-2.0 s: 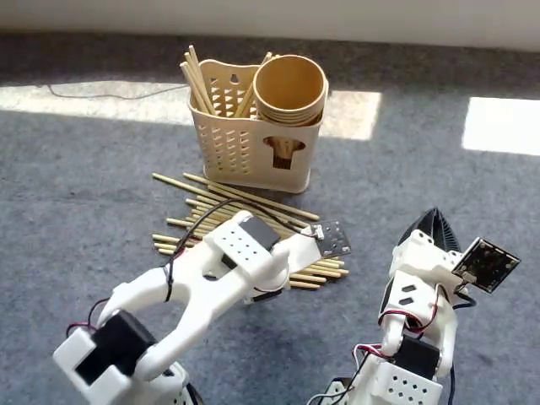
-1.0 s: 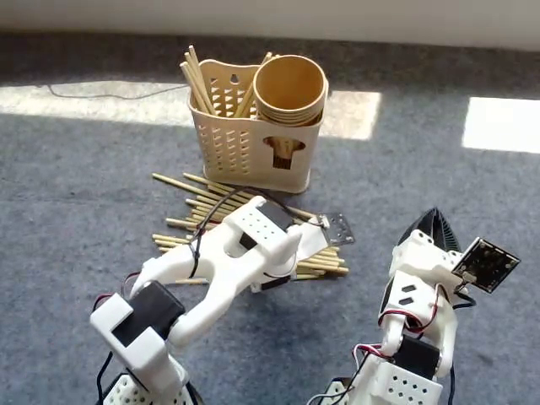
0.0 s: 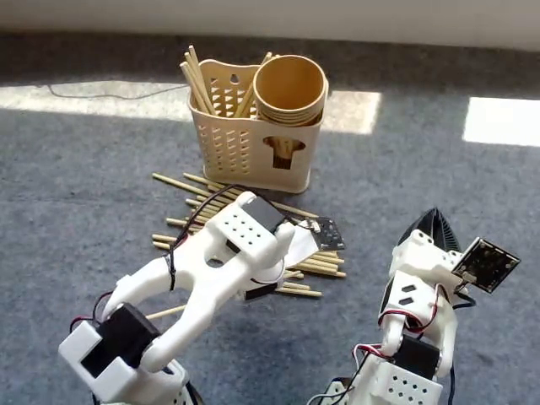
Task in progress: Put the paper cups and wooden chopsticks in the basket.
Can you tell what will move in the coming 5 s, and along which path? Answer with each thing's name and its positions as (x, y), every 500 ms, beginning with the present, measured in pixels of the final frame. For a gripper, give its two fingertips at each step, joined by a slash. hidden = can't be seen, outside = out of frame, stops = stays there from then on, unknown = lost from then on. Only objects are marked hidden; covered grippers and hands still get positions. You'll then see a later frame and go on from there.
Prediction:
wooden chopstick: (224, 295) (207, 274) hidden hidden (195, 45) (202, 65) (208, 85) (213, 101) stops
left gripper: (240, 287)/(242, 293) (216, 233)/(219, 238) (198, 154)/(203, 157) (191, 72)/(198, 73) (184, 10)/(194, 10) (178, 32)/(193, 33) (173, 54)/(193, 57) (173, 88)/(196, 94) (194, 170)/(212, 182) (213, 229)/(226, 245) (230, 254)/(240, 272)

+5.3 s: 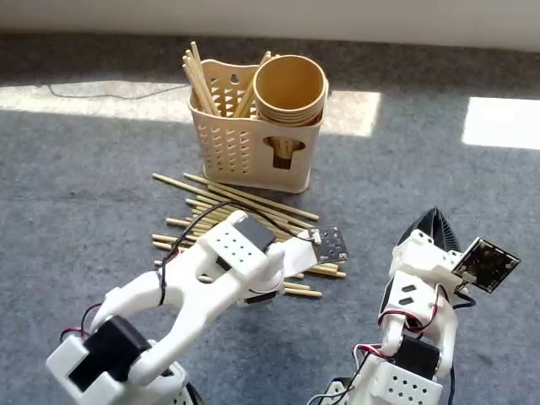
wooden chopstick: (243, 283) (240, 287) (233, 286) (229, 292) (233, 280) (246, 248) (262, 145) (274, 63) hidden (211, 46) (216, 79)
left gripper: (240, 268)/(248, 289) (246, 278)/(248, 289) (242, 278)/(245, 286) (248, 286)/(250, 292) (255, 274)/(256, 280) (240, 246)/(242, 252) (249, 155)/(253, 160) (245, 66)/(252, 69) (203, 4)/(212, 4) (205, 24)/(215, 24) (165, 54)/(184, 54)

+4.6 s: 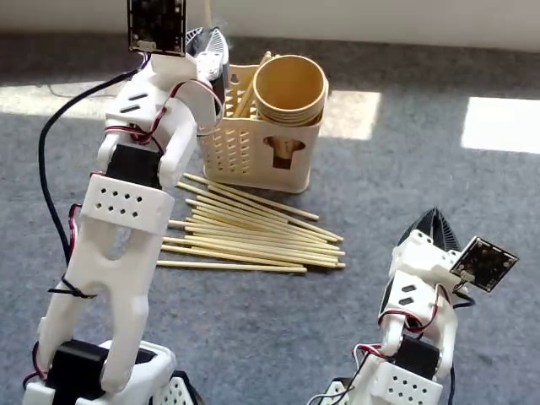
wooden chopstick: (211, 46) (217, 87) (219, 104) stops
left gripper: (205, 28)/(215, 28) (155, 61)/(176, 61) (107, 93)/(132, 91) (78, 151)/(102, 146) (72, 222)/(92, 215) (67, 263)/(86, 253) stops
right gripper: (433, 209)/(438, 208) (433, 209)/(438, 208) (433, 209)/(438, 208) (432, 209)/(437, 208) (397, 223)/(402, 222) (332, 253)/(337, 250) (288, 256)/(298, 246) (251, 273)/(263, 256) (244, 272)/(255, 255) (237, 271)/(246, 254) (241, 263)/(250, 248)

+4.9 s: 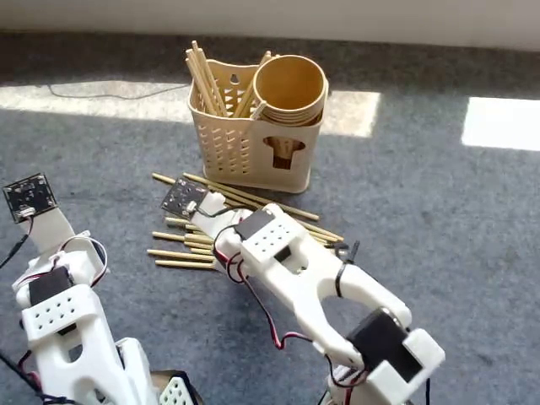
wooden chopstick: (233, 267) (233, 267) (233, 267) (237, 271) (244, 276) (246, 280) (250, 285) (253, 289) stops
wooden chopstick: (224, 260) (224, 260) (224, 260) (233, 264) (246, 274) (248, 278) (247, 278) (246, 278) (242, 265) (240, 239) (232, 178)
wooden chopstick: (267, 257) (267, 257) (267, 257) (270, 268) (280, 290) (289, 298) (287, 296) (285, 293) (284, 292) (281, 290) (278, 288)
right gripper: (240, 262)/(250, 247) (243, 267)/(253, 251) (235, 270)/(244, 253) (233, 274)/(240, 259) (243, 279)/(247, 269) (249, 283)/(254, 275) (249, 283)/(253, 276) (248, 283)/(252, 276) (248, 273)/(252, 267) (246, 250)/(251, 245) (232, 189)/(240, 184)

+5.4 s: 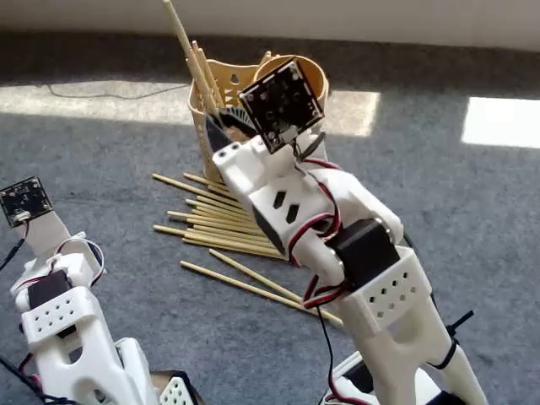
wooden chopstick: (213, 105) (205, 38) (208, 63) (212, 89) (213, 104) stops
wooden chopstick: (278, 288) (278, 288) (278, 288) (278, 288) (278, 288) (278, 288) (278, 288) (279, 288) (278, 282) (272, 270) (262, 246)
right gripper: (209, 116)/(220, 111) (193, 10)/(206, 8) (206, 38)/(220, 34) (218, 66)/(235, 60) (228, 121)/(245, 113) (234, 218)/(249, 207) (244, 276)/(256, 262) (252, 283)/(261, 270) (256, 275)/(261, 266) (258, 263)/(263, 259) (255, 239)/(262, 236)

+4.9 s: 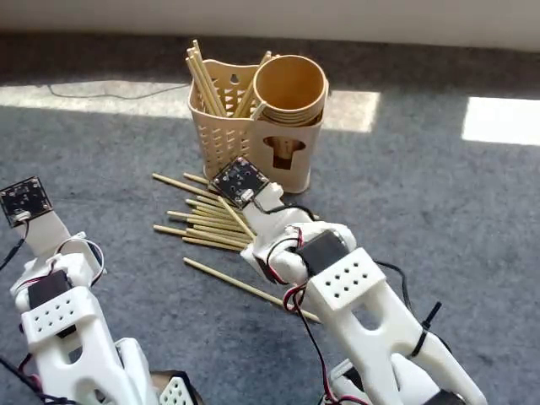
wooden chopstick: (265, 253) (252, 218) (229, 139) (228, 73) (225, 52) (228, 77) (228, 96) (219, 103) stops
right gripper: (259, 251)/(265, 246) (240, 195)/(248, 192) (222, 113)/(233, 110) (222, 45)/(233, 44) (215, 25)/(228, 24) (212, 48)/(226, 43) (216, 64)/(234, 54) (225, 78)/(245, 68) (229, 152)/(245, 138) (228, 203)/(242, 189) (227, 254)/(239, 239)

